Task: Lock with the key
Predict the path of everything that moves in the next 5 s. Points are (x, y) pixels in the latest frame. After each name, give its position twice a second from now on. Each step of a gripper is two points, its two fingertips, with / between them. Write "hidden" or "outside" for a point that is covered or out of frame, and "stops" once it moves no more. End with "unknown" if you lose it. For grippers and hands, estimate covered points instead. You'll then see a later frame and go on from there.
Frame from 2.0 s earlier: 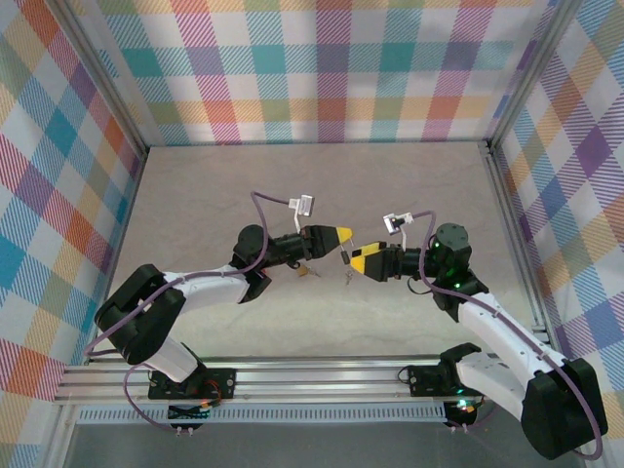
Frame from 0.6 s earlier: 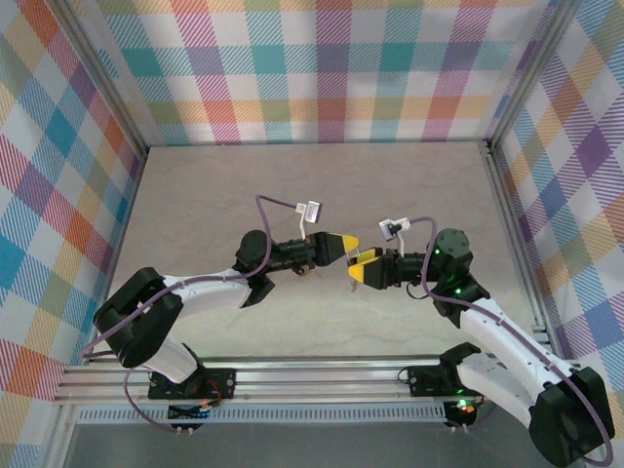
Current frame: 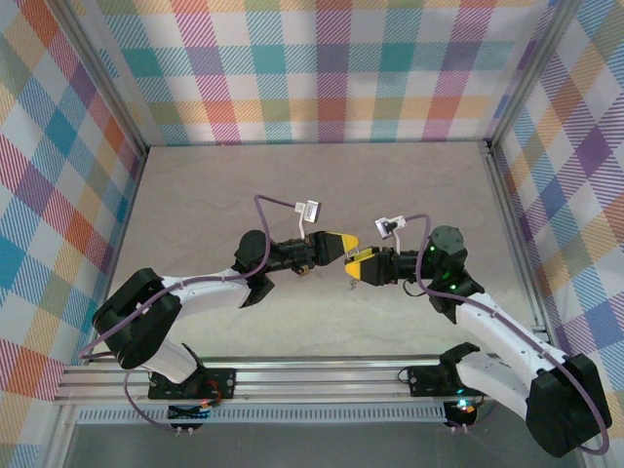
dark grey padlock: (352, 255) (353, 256) (355, 258) (354, 260) (351, 260) (349, 260) (346, 260) (345, 260) (343, 263) (344, 265) (343, 271)
robot's left gripper: (358, 241)/(358, 241) (358, 241)/(358, 241) (358, 243)/(358, 243) (358, 242)/(358, 242) (358, 242)/(358, 242) (356, 241)/(356, 241) (356, 241)/(356, 241) (354, 241)/(354, 241) (353, 243)/(353, 243) (344, 239)/(347, 242) (321, 231)/(335, 235)
robot's right gripper: (346, 268)/(346, 262) (347, 266)/(347, 263) (350, 268)/(351, 265) (352, 267)/(353, 263) (352, 267)/(353, 263) (350, 264)/(350, 262) (347, 263)/(347, 262) (344, 265)/(345, 263) (341, 267)/(341, 267) (340, 269)/(341, 269) (340, 276)/(340, 276)

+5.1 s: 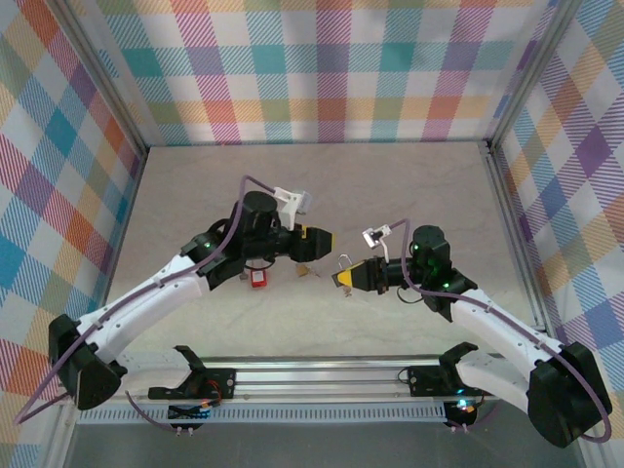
dark grey padlock: (342, 272) (340, 278) (339, 280) (335, 283) stops
silver keys on ring: (347, 292) (345, 297) (344, 300) (342, 301) stops
robot's left gripper: (318, 235)/(334, 239) (320, 251)/(337, 257) (326, 257)/(343, 265) (320, 255)/(336, 263) (321, 260)/(334, 267) (322, 267)/(333, 271) (323, 274)/(333, 277) stops
robot's right gripper: (339, 278)/(339, 277) (338, 283)/(338, 282) (336, 286)/(336, 285) (333, 289)/(333, 288) stops

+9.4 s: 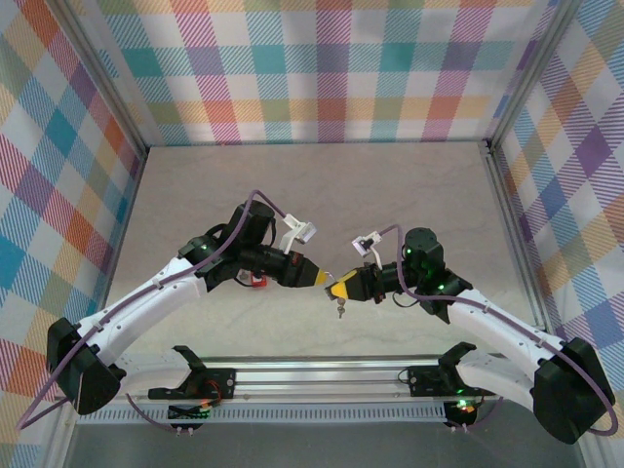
dark grey padlock: (331, 286) (331, 285) (331, 284) (331, 282) (332, 277) (332, 273) (331, 269) (331, 268) (328, 281) (318, 265) (321, 243)
silver keys on ring: (341, 307) (341, 304) (340, 301) (340, 299) (341, 295) (342, 290) (341, 285) (341, 287) (337, 302) (331, 279) (335, 258)
robot's left gripper: (324, 278)/(324, 278) (324, 278)/(324, 278) (324, 279)/(324, 279) (325, 278)/(325, 278) (327, 274)/(327, 274) (327, 269)/(327, 269) (327, 268)/(327, 268) (327, 266)/(327, 266) (322, 275)/(322, 275) (309, 260)/(309, 260) (313, 237)/(313, 237)
robot's right gripper: (333, 291)/(333, 290) (332, 290)/(332, 289) (331, 287)/(331, 287) (332, 285)/(332, 285) (333, 279)/(333, 279) (333, 271)/(333, 271) (333, 269)/(333, 268) (333, 268)/(333, 267) (333, 253)/(332, 249) (349, 243)/(361, 230) (372, 239)/(393, 237)

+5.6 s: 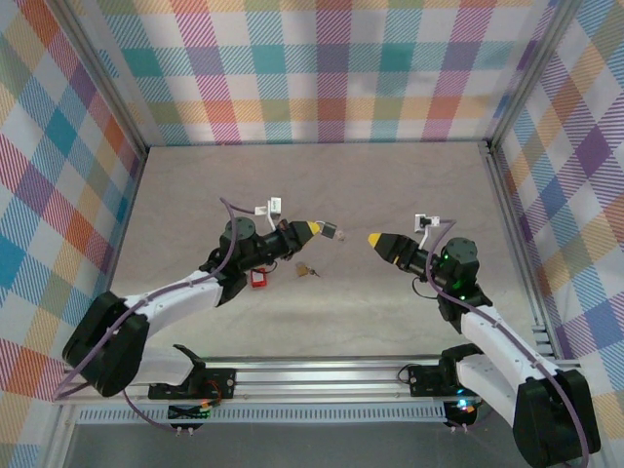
dark grey padlock: (326, 229) (330, 233) (334, 236) (339, 236) (344, 236) stops
silver keys on ring: (340, 235) (345, 239) (349, 244) (353, 243) (359, 243) stops
robot's left gripper: (317, 227)/(317, 227) (322, 230)/(322, 230) (328, 237)/(328, 237) (332, 236)/(332, 236) (337, 236)/(337, 236) stops
robot's right gripper: (371, 236)/(380, 241) (368, 235)/(372, 239) (364, 229)/(366, 234) (365, 229)/(367, 234) (364, 232)/(366, 236) (364, 233)/(365, 236) (362, 236)/(362, 238) stops

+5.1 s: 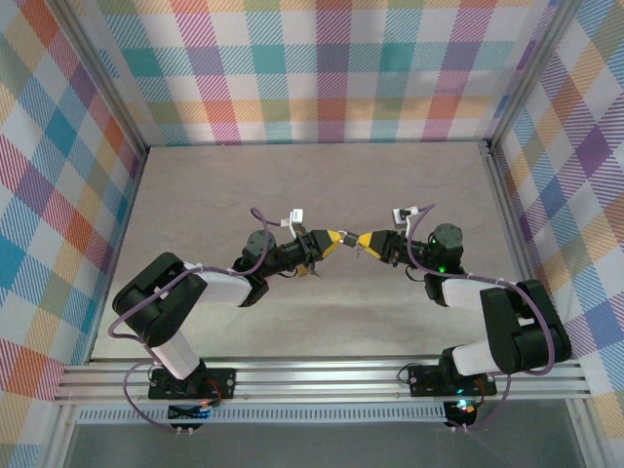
dark grey padlock: (347, 239) (346, 239) (345, 238) (345, 237) (344, 235) (343, 233) (340, 232) (337, 230) (324, 218) (318, 218) (321, 225)
silver keys on ring: (360, 248) (358, 250) (357, 248) (356, 246) (355, 245) (354, 244) (354, 243) (353, 243) (356, 249) (368, 251) (384, 251)
robot's left gripper: (339, 236)/(339, 236) (339, 236)/(339, 236) (338, 235)/(338, 235) (338, 235)/(338, 235) (337, 232)/(338, 232) (336, 230)/(336, 230) (333, 230)/(333, 230) (327, 227)/(327, 226) (313, 212)/(313, 212) (312, 214)/(312, 214) (318, 227)/(318, 227)
robot's right gripper: (360, 239)/(360, 240) (357, 240)/(358, 241) (357, 240)/(357, 240) (357, 239)/(357, 239) (356, 237)/(356, 237) (356, 236)/(356, 236) (355, 237)/(355, 237) (355, 236)/(355, 236) (357, 242)/(357, 242) (370, 243)/(370, 243) (394, 241)/(394, 241)

